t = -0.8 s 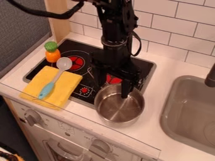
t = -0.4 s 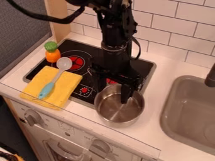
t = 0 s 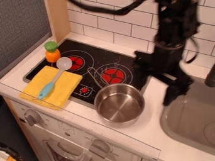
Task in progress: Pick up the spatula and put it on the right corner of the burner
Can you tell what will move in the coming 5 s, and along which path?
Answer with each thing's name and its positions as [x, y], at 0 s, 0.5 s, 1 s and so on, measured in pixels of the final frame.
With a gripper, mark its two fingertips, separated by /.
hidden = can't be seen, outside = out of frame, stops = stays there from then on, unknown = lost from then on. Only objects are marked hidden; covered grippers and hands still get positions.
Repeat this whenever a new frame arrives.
grey spoon with blue handle: [56, 77] [56, 77] [56, 77] [56, 77] [56, 77] [55, 77] [54, 74] [82, 53] [111, 51] [129, 56] [138, 63]
black robot gripper: [139, 88]/[167, 105] [92, 80]/[116, 93] [60, 82]/[83, 93] [30, 86]/[51, 95] [21, 91]/[42, 99] [26, 93]/[40, 99] [29, 93]/[38, 97] [62, 71]/[71, 74] [94, 69]/[103, 72] [113, 74]/[124, 78] [120, 76]/[136, 83]

